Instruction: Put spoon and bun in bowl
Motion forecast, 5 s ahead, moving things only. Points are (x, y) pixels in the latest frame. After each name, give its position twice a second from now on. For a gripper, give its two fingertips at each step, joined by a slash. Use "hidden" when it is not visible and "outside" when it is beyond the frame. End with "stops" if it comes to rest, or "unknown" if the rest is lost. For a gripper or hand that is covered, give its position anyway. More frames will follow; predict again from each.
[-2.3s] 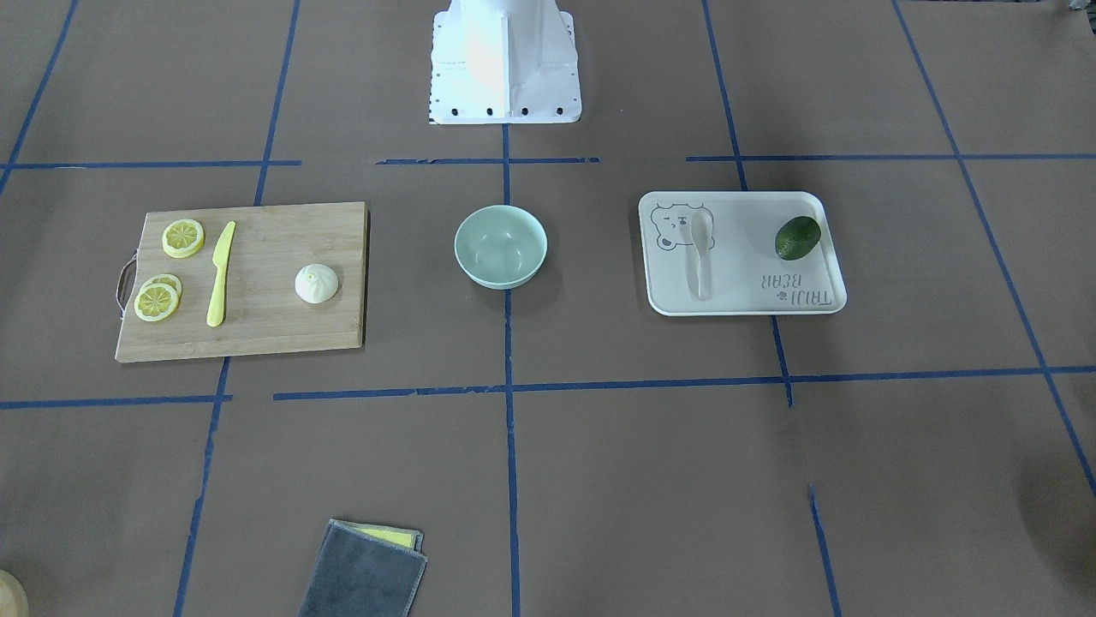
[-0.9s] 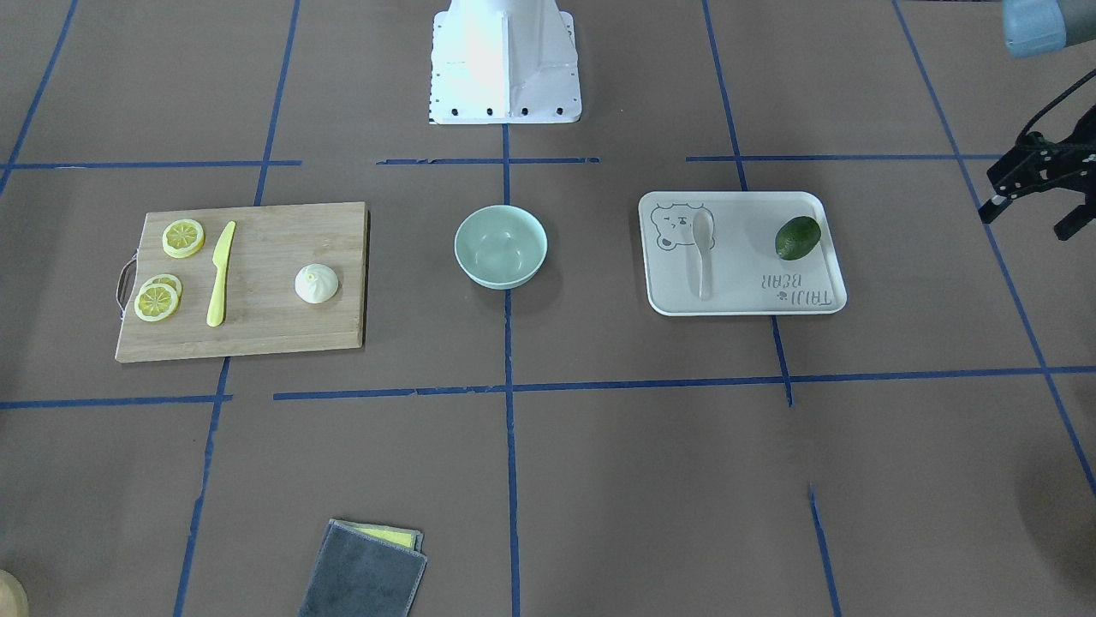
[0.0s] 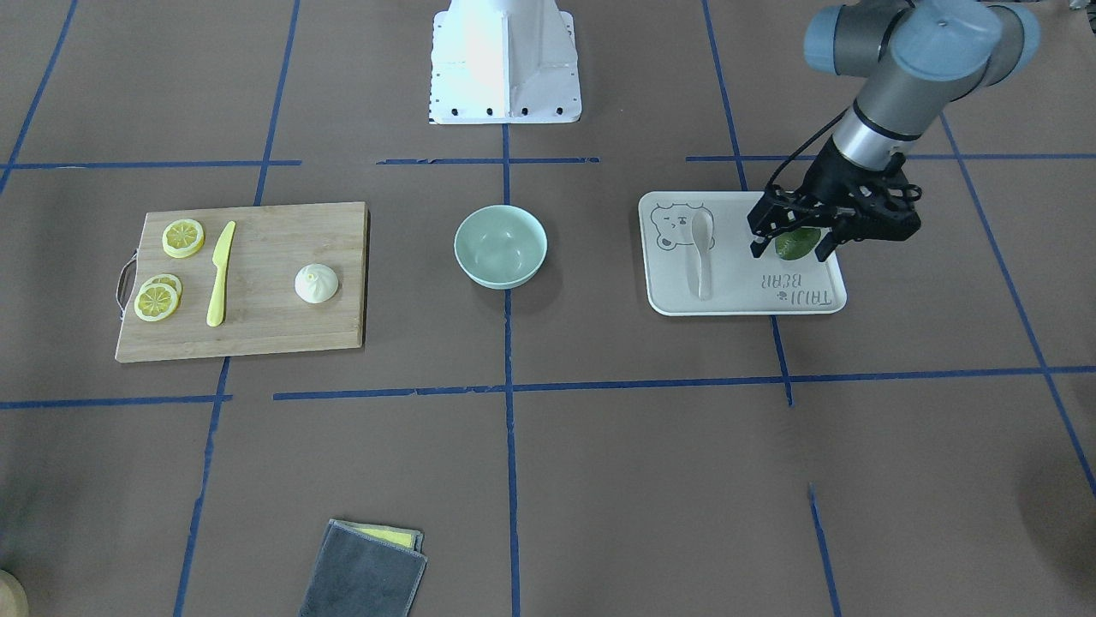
white spoon: (702, 252) (702, 252) (702, 252) (702, 252) (702, 252) (702, 252) (702, 252) (685, 252) (652, 251) (621, 250) (616, 249)
robot's left gripper: (794, 263)/(735, 260) (748, 272)/(694, 273) (739, 271)/(687, 272) (731, 271)/(686, 272) (723, 272)/(686, 272) (714, 271)/(690, 271) (704, 267)/(694, 267) (701, 256)/(691, 255) (648, 264)/(638, 265) (627, 263)/(617, 264) (622, 263)/(612, 264)
robot's right gripper: outside outside (16, 285)/outside (36, 287)/outside (52, 289)/outside (65, 289)/outside (86, 285)/(14, 295) (161, 286)/(90, 292) (255, 282)/(189, 286) (327, 274)/(265, 278) (341, 275)/(280, 279)

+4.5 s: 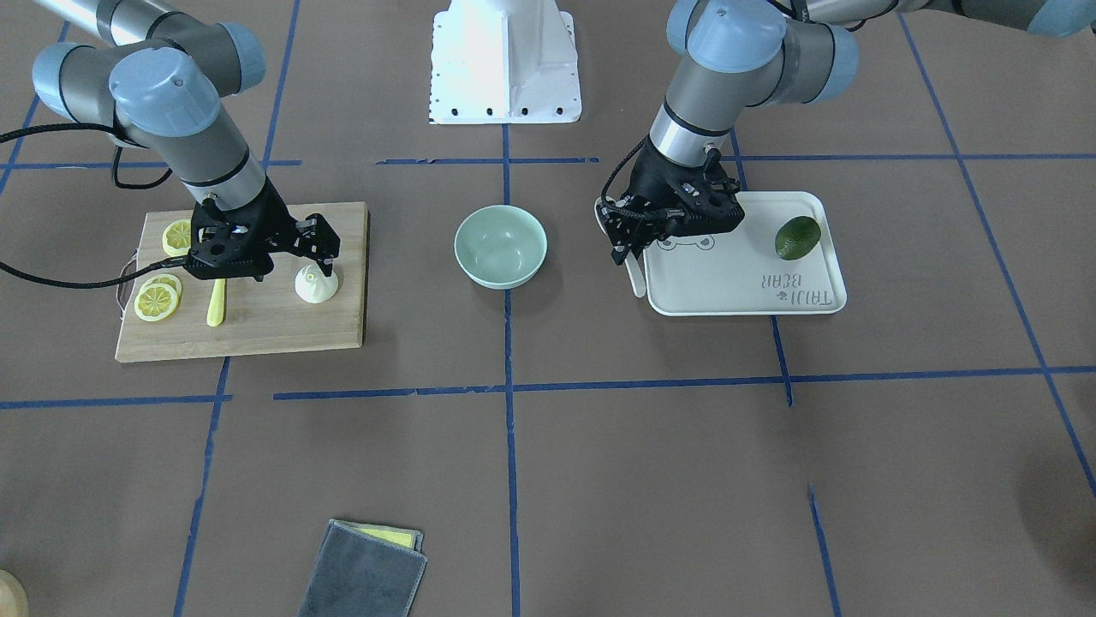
white spoon: (622, 250) (617, 249) (597, 255) (568, 265) (541, 271) (514, 263) (506, 268) stops
round white bun: (315, 283) (315, 283) (315, 283) (315, 283) (313, 283) (306, 283) (312, 281) (343, 276) (390, 261) (441, 243) (492, 225)
robot's left gripper: (628, 263)/(618, 264) (623, 263)/(612, 264) (621, 263)/(611, 264) (593, 282)/(583, 283) (545, 289)/(535, 292) (515, 277)/(505, 278) (519, 268)/(504, 270) (569, 239)/(513, 242) (672, 249)/(606, 249) (814, 272)/(740, 271) (979, 296)/(891, 291)
robot's right gripper: (325, 274)/(262, 279) (340, 275)/(279, 279) (343, 282)/(288, 285) (333, 286)/(300, 287) (322, 285)/(302, 286) (316, 284)/(296, 285) (322, 283)/(301, 284) (343, 281)/(322, 283) (417, 257)/(396, 259) (483, 236)/(464, 238) (507, 227)/(482, 230)

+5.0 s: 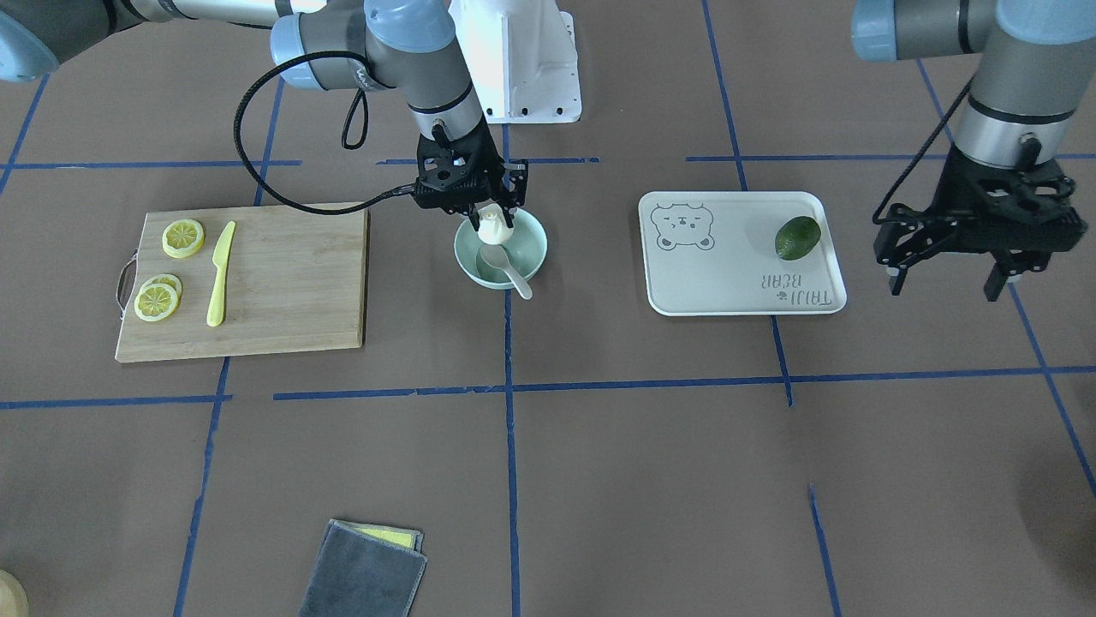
round white bun: (493, 225) (487, 241) stops
robot's left gripper: (982, 297)/(893, 292) outside/(1043, 296) outside outside outside outside outside stops
robot's right gripper: (508, 227)/(482, 230) (528, 219)/(469, 226) (495, 221)/(432, 228) (376, 234)/(306, 243) (181, 268)/(100, 281) outside outside outside outside stops

